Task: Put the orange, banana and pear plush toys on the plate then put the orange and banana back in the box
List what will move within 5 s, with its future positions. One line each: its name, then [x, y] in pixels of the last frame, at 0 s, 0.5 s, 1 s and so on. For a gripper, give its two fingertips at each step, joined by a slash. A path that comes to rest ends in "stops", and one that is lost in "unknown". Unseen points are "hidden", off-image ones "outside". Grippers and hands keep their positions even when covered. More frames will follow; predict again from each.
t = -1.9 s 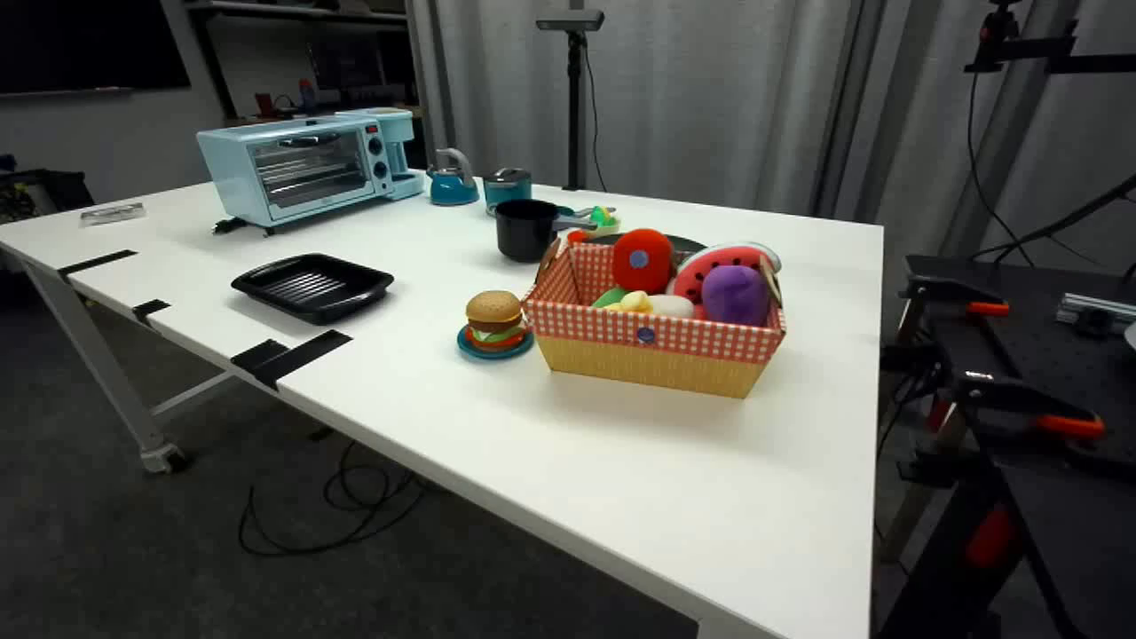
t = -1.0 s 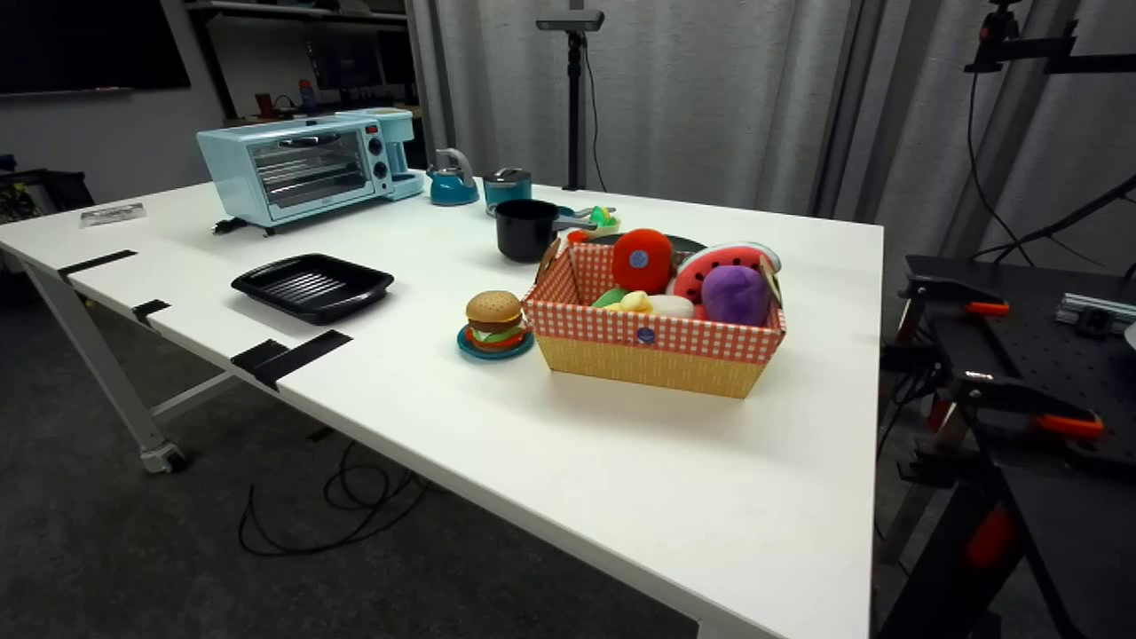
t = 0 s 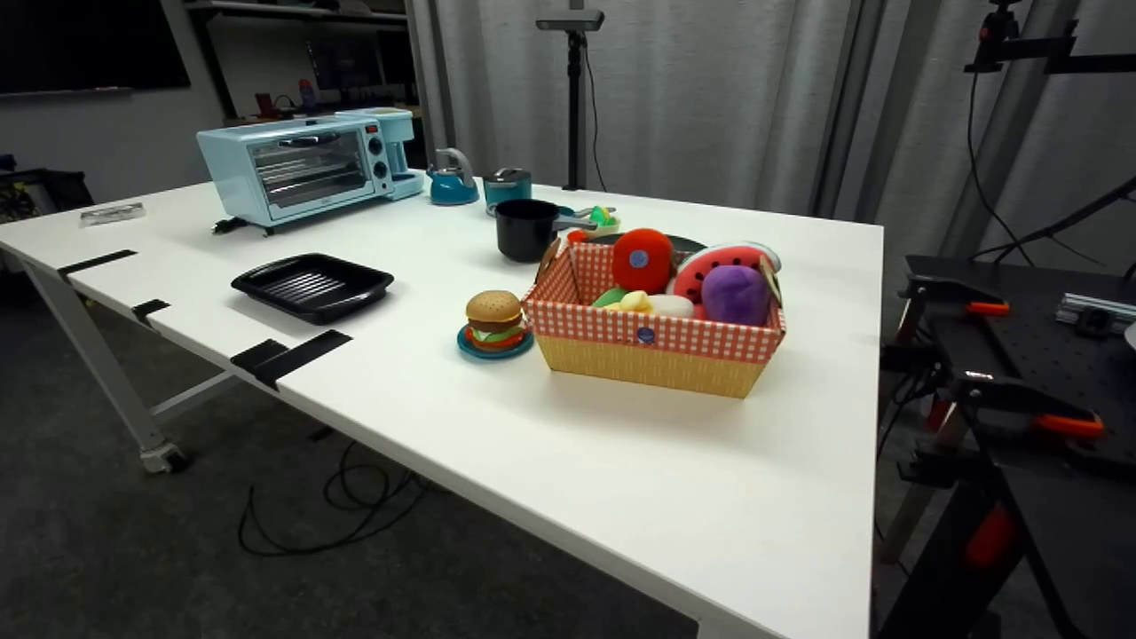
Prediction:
orange plush toy: [643, 263] [643, 263] [643, 263] [643, 263] [643, 263] [643, 263] [642, 264] [640, 265] [637, 256] [634, 248] [633, 228]
gripper: outside [829, 10]/[864, 18] [758, 70]/[776, 87] [699, 114]/[707, 141] [664, 154]/[665, 186] [648, 186]/[643, 219] [655, 222]/[649, 257] [651, 230]/[644, 265] [644, 246]/[638, 280] [641, 258]/[637, 273] [630, 224]/[625, 234]

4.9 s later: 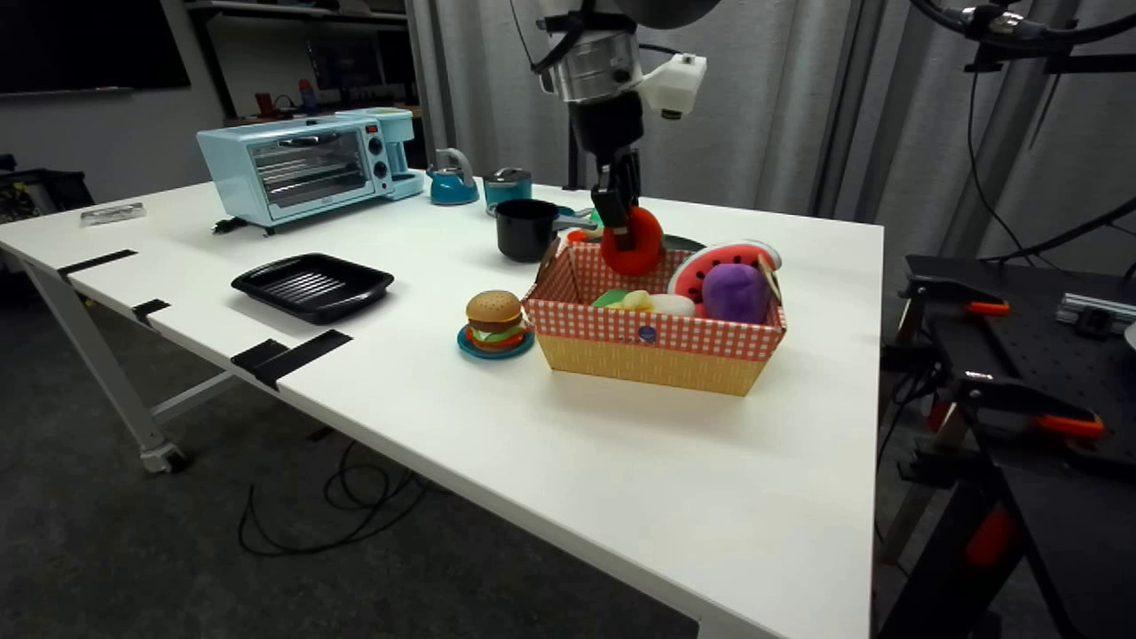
orange plush toy: [632, 241] [635, 191] [636, 193] [638, 223] [639, 252] [627, 250] stops
gripper: [633, 239]/[629, 249] [633, 181]/[627, 189] [646, 172]/[638, 179] [646, 181]/[635, 191] [649, 172]/[623, 195] [647, 171]/[621, 195] [640, 176]/[616, 204] [652, 199]/[635, 231] [662, 209]/[679, 239] [653, 204]/[688, 226] [646, 217]/[683, 240]

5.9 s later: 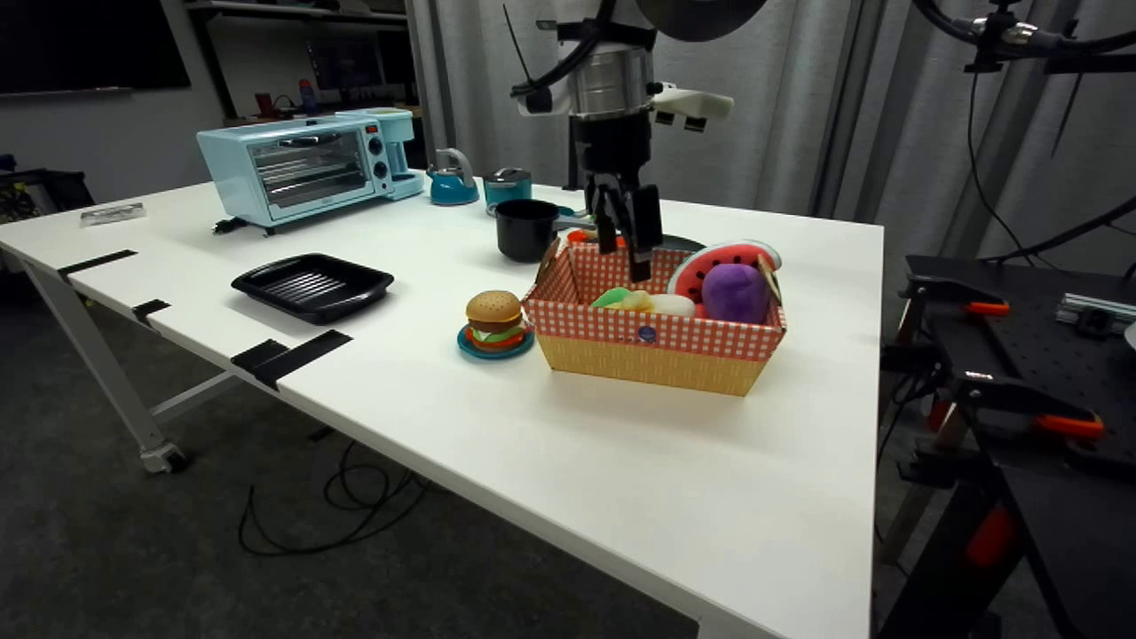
banana plush toy: [639, 312] [639, 312] [639, 312] [639, 313] [637, 292] [632, 238] [627, 183] [637, 158] [644, 154] [645, 163] [647, 176]
gripper: [610, 252]/[641, 278] [625, 268]/[657, 295] [631, 285]/[663, 311] [639, 303]/[667, 327] [645, 312]/[654, 322] [640, 273]/[642, 275] [643, 184]/[644, 185] [651, 157]/[651, 159] [658, 154]/[657, 155] [657, 162]/[655, 164] [662, 164]/[651, 170]

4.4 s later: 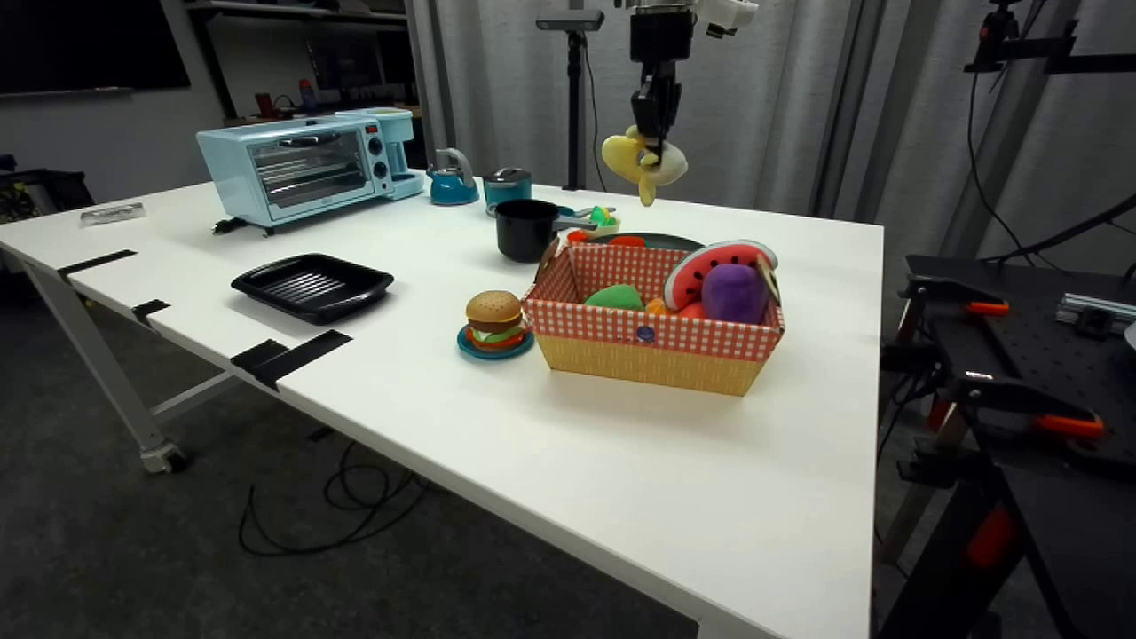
banana plush toy: [644, 162] [646, 168] [656, 218] [659, 241] stops
gripper: [657, 161]/[655, 163] [660, 165]/[653, 169] [665, 156]/[644, 170] [658, 158]/[634, 174] [650, 169]/[630, 188] [638, 186]/[626, 210] [629, 209]/[633, 234] [623, 225]/[642, 248] [600, 240]/[624, 263] [598, 269]/[620, 293] [598, 283]/[621, 308]

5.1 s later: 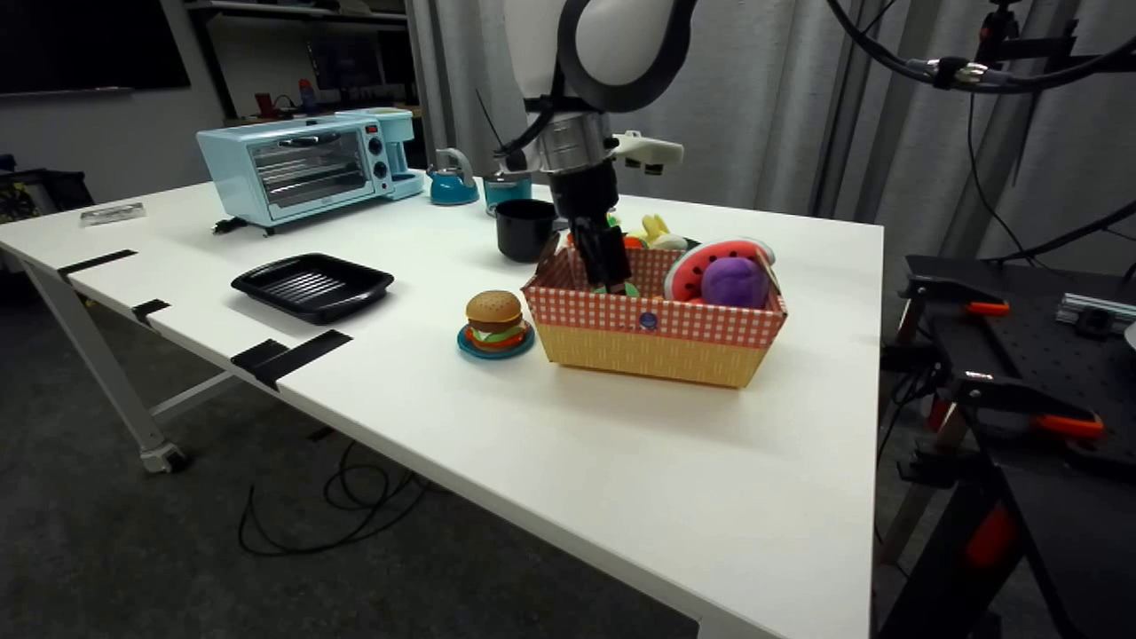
green pear plush toy: [614, 305] [614, 305] [614, 302] [620, 248] [626, 194] [635, 163] [649, 180] [663, 196] [673, 214] [677, 234] [680, 249]
gripper: [598, 283]/[620, 307] [604, 298]/[613, 310] [608, 302]/[610, 305] [608, 258]/[610, 261] [616, 172]/[616, 175] [636, 156]/[636, 159] [657, 180]/[657, 182] [665, 196]/[665, 198] [668, 195]/[665, 205] [669, 183]/[662, 203] [653, 176]/[645, 196]

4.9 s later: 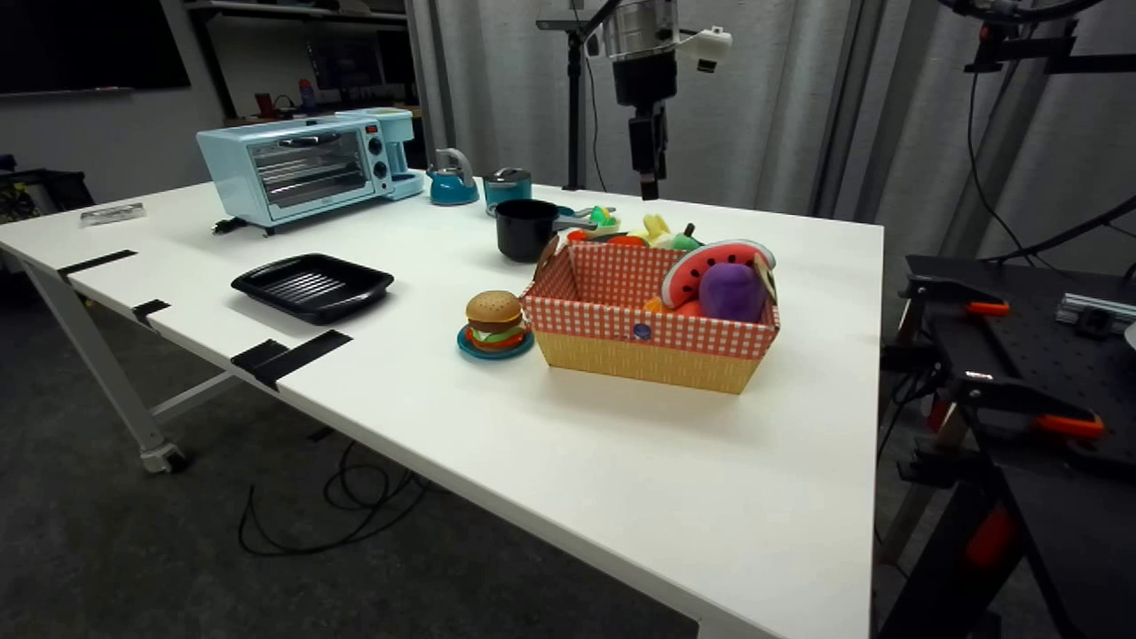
orange plush toy: [627, 250] [627, 250] [627, 250] [627, 251] [627, 252] [627, 252] [624, 248] [616, 218] [608, 192] [608, 196] [611, 212]
gripper: [660, 179]/[653, 199] [635, 179]/[626, 199] [630, 204]/[620, 226] [633, 219]/[623, 241] [639, 240]/[631, 264] [636, 249]/[631, 264] [633, 251]/[631, 258] [623, 213]/[620, 219] [617, 176]/[615, 183] [609, 192]/[608, 200] [619, 197]/[619, 218]

